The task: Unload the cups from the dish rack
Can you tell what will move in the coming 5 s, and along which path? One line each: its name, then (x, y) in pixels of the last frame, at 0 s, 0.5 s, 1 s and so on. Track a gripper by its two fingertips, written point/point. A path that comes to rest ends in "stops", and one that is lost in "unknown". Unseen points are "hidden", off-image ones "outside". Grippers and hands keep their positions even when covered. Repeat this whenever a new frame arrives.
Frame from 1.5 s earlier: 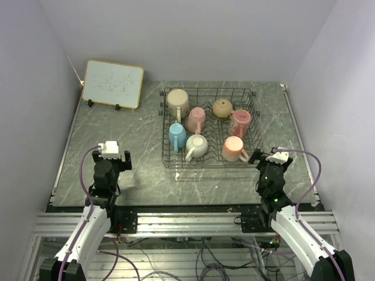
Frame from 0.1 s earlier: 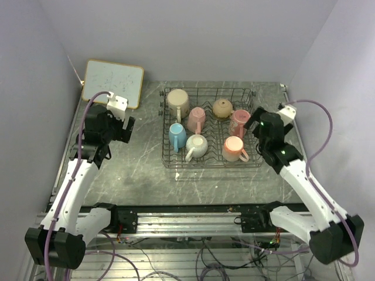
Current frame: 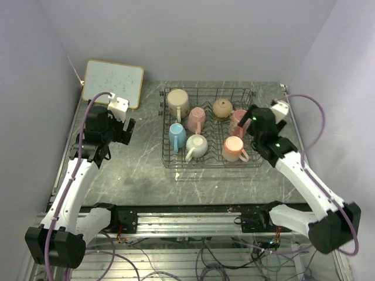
white speckled mug: (196, 146) hidden hidden hidden hidden hidden hidden (185, 127) (167, 124) (160, 137) (158, 137)
robot's left gripper: (109, 123)/(129, 131) (109, 131)/(128, 139) (107, 131)/(126, 139) (108, 133)/(127, 141) (109, 134)/(127, 143) (110, 134)/(128, 144) (114, 134)/(131, 146) (121, 132)/(136, 147) (125, 122)/(140, 141) (131, 123)/(141, 141) (132, 137)/(143, 155)
robot's right gripper: (245, 118)/(265, 128) (193, 136)/(212, 141) (187, 151)/(199, 153) (192, 152)/(199, 153) (193, 154)/(201, 154) (193, 153)/(196, 153) (196, 147)/(200, 146) (190, 133)/(193, 134) (169, 130)/(172, 131) (160, 138)/(160, 139) (156, 132)/(156, 134)

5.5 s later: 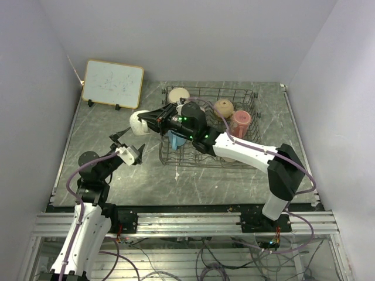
white speckled mug: (140, 123) (136, 125) (136, 125) (136, 133) (138, 152) (131, 149) (134, 133) (144, 122) stops
robot's left gripper: (131, 128)/(144, 144) (122, 120)/(138, 132) (125, 124)/(129, 126) (126, 128)/(128, 130) (130, 145)/(130, 146) (128, 145)/(128, 146) (129, 121)/(129, 121) (139, 115)/(140, 115) (132, 107)/(144, 119) (115, 84)/(134, 95) (112, 102)/(131, 111)
robot's right gripper: (139, 116)/(139, 118) (134, 118)/(134, 120) (132, 121)/(133, 123) (138, 130)/(139, 134) (144, 142)/(148, 150) (162, 135)/(167, 143) (191, 132)/(196, 141) (202, 135)/(210, 144) (183, 130)/(198, 135) (171, 137)/(183, 137) (176, 142)/(180, 142)

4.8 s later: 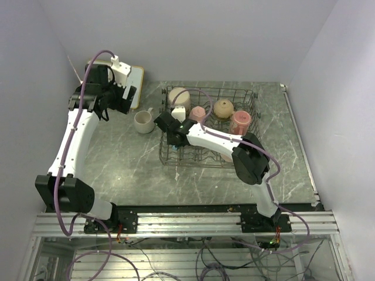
light blue mug: (177, 135) hidden (179, 115) (167, 123) (160, 128) (154, 128) (139, 132) (124, 133) (115, 126) (115, 121) (114, 120)
robot's left gripper: (110, 96)/(130, 105) (118, 111)/(135, 123) (127, 124)/(140, 141) (144, 122)/(152, 143) (141, 119)/(148, 136) (147, 116)/(151, 126) (148, 122)/(149, 124) (111, 130)/(112, 131) (106, 124)/(108, 125) (108, 119)/(109, 120) (102, 105)/(113, 112)
robot's right gripper: (174, 140)/(181, 140) (180, 144)/(182, 143) (181, 127)/(183, 127) (167, 137)/(169, 138) (164, 141)/(164, 142) (160, 137)/(159, 139) (160, 133)/(160, 144) (185, 123)/(195, 133) (209, 127)/(225, 134) (226, 146)/(245, 151) (230, 150)/(249, 154)

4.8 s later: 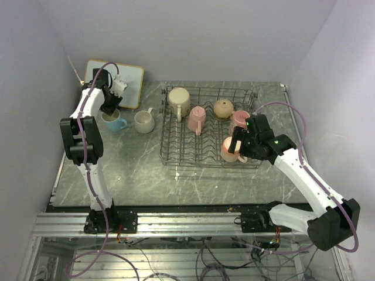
peach-orange mug: (233, 150) (232, 150) (231, 149) (230, 149) (229, 149) (228, 150) (226, 150) (225, 149) (222, 144) (212, 138) (196, 144)
robot's left gripper: (105, 111)/(112, 115) (100, 95)/(115, 104) (108, 95)/(122, 105) (111, 97)/(125, 107) (112, 97)/(126, 106) (111, 96)/(125, 106) (113, 96)/(126, 106) (115, 95)/(129, 106) (120, 105)/(132, 116) (131, 122)/(141, 135) (141, 129)/(149, 146)
robot's right gripper: (230, 150)/(249, 154) (230, 148)/(249, 151) (226, 149)/(242, 152) (224, 152)/(239, 155) (230, 146)/(247, 150) (223, 148)/(238, 151) (227, 158)/(239, 160) (232, 160)/(237, 160) (231, 156)/(234, 156) (225, 142)/(227, 142) (206, 141)/(208, 142)

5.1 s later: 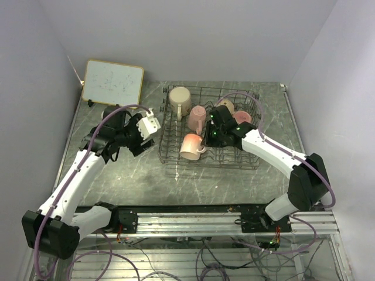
peach-orange mug: (192, 147) (178, 133) (168, 126) (162, 132) (157, 138) (122, 140) (88, 143) (87, 132) (93, 124) stops
robot's left gripper: (142, 129)/(149, 146) (144, 127)/(151, 145) (153, 124)/(161, 143) (151, 122)/(158, 135) (152, 125)/(154, 127) (121, 129)/(122, 131) (81, 139)/(82, 140) (81, 134)/(82, 134) (87, 126)/(89, 126) (77, 124)/(95, 123) (70, 97)/(91, 102)
robot's right gripper: (202, 144)/(204, 144) (191, 132)/(193, 133) (181, 127)/(183, 128) (173, 134)/(174, 135) (170, 138)/(172, 141) (191, 123)/(202, 132) (210, 122)/(223, 131) (213, 123)/(227, 133) (222, 124)/(236, 134) (227, 125)/(241, 136) (212, 128)/(229, 134)

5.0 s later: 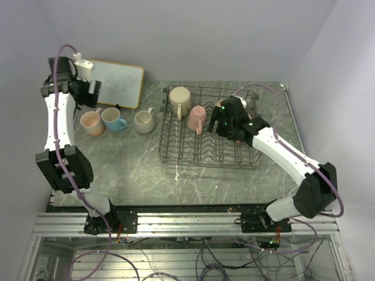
pale pink faceted mug: (197, 119) (197, 119) (197, 119) (197, 120) (192, 120) (178, 124) (164, 127) (154, 128) (153, 125) (134, 142) (113, 149)
robot's left gripper: (77, 98)/(97, 103) (127, 131)/(138, 143) (125, 137)/(136, 150) (124, 142)/(135, 156) (123, 140)/(135, 156) (128, 128)/(138, 148) (134, 115)/(143, 137) (136, 113)/(146, 131) (143, 117)/(145, 121) (128, 135)/(129, 137) (103, 145)/(105, 146)
robot's right gripper: (209, 128)/(226, 133) (198, 126)/(211, 127) (195, 130)/(203, 129) (198, 129)/(200, 129) (197, 124)/(200, 124) (180, 140)/(181, 140) (166, 135)/(167, 136) (156, 140)/(156, 142) (155, 139)/(155, 140) (174, 131)/(181, 139) (192, 133)/(204, 139)

